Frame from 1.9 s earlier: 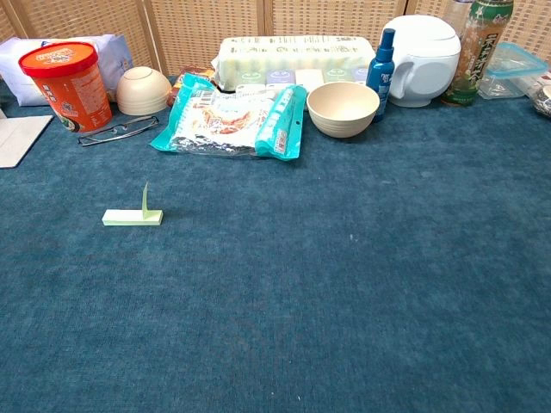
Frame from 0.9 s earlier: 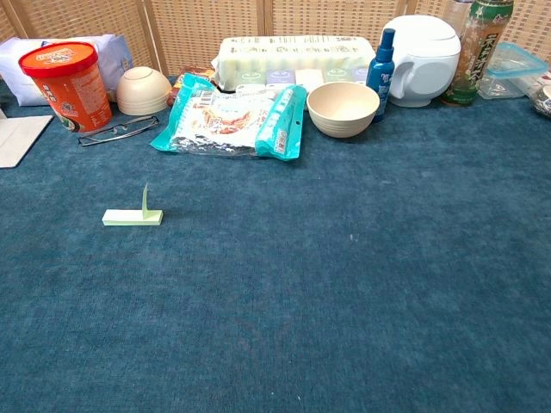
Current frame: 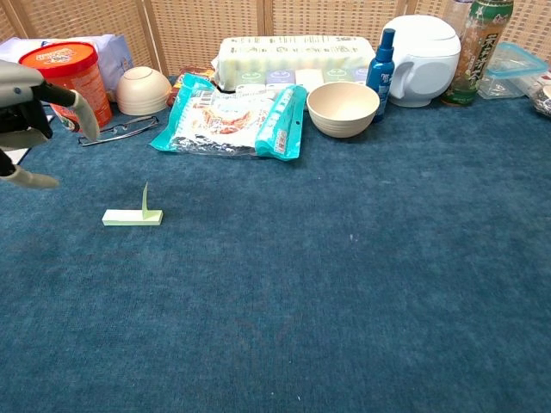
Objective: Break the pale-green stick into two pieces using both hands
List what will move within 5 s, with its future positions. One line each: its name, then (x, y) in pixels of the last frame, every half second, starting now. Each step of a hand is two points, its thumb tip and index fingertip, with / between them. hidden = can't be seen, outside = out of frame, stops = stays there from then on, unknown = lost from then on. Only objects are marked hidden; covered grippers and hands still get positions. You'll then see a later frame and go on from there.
pale-green sticky note pad: (133, 218) (133, 218) (133, 218) (133, 218) (133, 218) (131, 219) (129, 221) (127, 194) (120, 151) (155, 142) (196, 126)
pale-green paper strip: (146, 205) (146, 205) (146, 205) (146, 205) (146, 205) (144, 207) (138, 209) (138, 187) (126, 138) (162, 124) (207, 112)
left robot hand: (59, 183)/(95, 139) (81, 193)/(106, 169) (95, 207)/(110, 190) (106, 217)/(119, 201) (113, 223)/(125, 207) (114, 226)/(122, 211) (112, 228)/(119, 213) (109, 200)/(118, 184) (100, 156)/(110, 140) (133, 144)/(146, 127) (173, 123)/(191, 109)

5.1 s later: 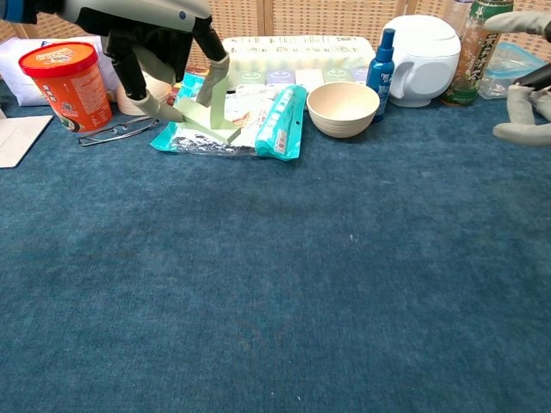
pale-green sticky note pad: (207, 121) (218, 131) (222, 140) (226, 133) (238, 135) (254, 139) (262, 143) (277, 147) (302, 144) (313, 138) (315, 136)
pale-green paper strip: (219, 108) (231, 123) (234, 135) (239, 127) (251, 130) (268, 133) (278, 138) (293, 141) (321, 134) (331, 130) (332, 126)
left robot hand: (183, 118)/(202, 104) (195, 127)/(213, 115) (198, 135)/(215, 124) (202, 129)/(220, 116) (214, 131)/(231, 118) (230, 135)/(246, 122) (239, 139)/(255, 127) (254, 142)/(270, 130) (279, 140)/(294, 129) (290, 133)/(305, 122) (291, 131)/(307, 119)
right robot hand: (493, 131)/(485, 25) (468, 129)/(457, 30) (458, 137)/(450, 45) (456, 145)/(444, 96) (433, 137)/(434, 118) (378, 137)/(378, 114) (337, 132)/(336, 113) (316, 121)/(315, 109) (316, 121)/(322, 103) (329, 123)/(324, 102) (335, 120)/(326, 105)

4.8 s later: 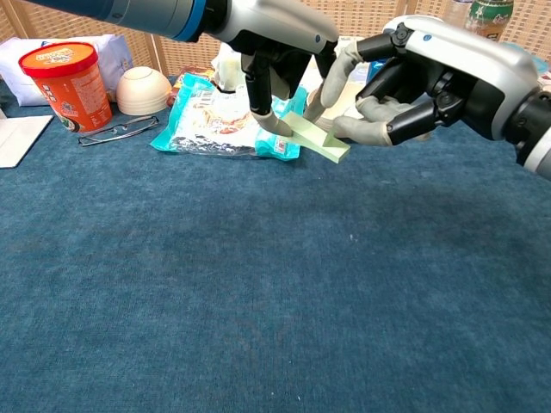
pale-green paper strip: (333, 128) (332, 123) (330, 120) (327, 119) (330, 118) (337, 120) (337, 120) (335, 123) stops
right robot hand: (332, 123)/(325, 106) (338, 117)/(327, 104) (344, 113)/(326, 95) (351, 107)/(324, 77) (342, 114)/(316, 83) (339, 115)/(321, 100) (342, 113)/(326, 105) (348, 110)/(334, 106) (351, 109)/(335, 103) (349, 111)/(330, 103) (349, 112)/(334, 108)

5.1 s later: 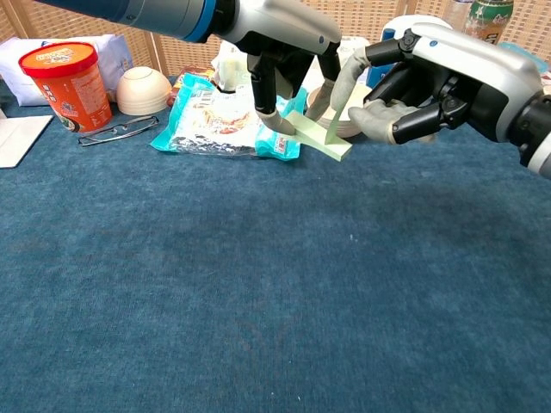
pale-green sticky note pad: (317, 136) (320, 137) (319, 134) (319, 134) (316, 134) (301, 132) (269, 140) (221, 139) (202, 145) (181, 180) (176, 188)
pale-green paper strip: (334, 124) (340, 127) (341, 126) (341, 126) (342, 126) (350, 122) (381, 126) (430, 146) (425, 205) (421, 219) (421, 219)
left robot hand: (295, 132)/(310, 120) (298, 133)/(313, 121) (298, 130)/(312, 118) (296, 131)/(311, 119) (295, 132)/(309, 120) (283, 137)/(296, 122) (252, 139)/(266, 127) (203, 139)/(216, 127) (183, 144)/(197, 132) (175, 146)/(204, 123) (83, 123)/(117, 85)
right robot hand: (349, 112)/(335, 109) (353, 110)/(346, 111) (355, 111)/(347, 113) (354, 113)/(348, 115) (357, 113)/(350, 115) (370, 109)/(363, 111) (390, 102)/(382, 101) (438, 128)/(407, 96) (466, 137)/(436, 75) (492, 120)/(464, 49) (529, 116)/(505, 46)

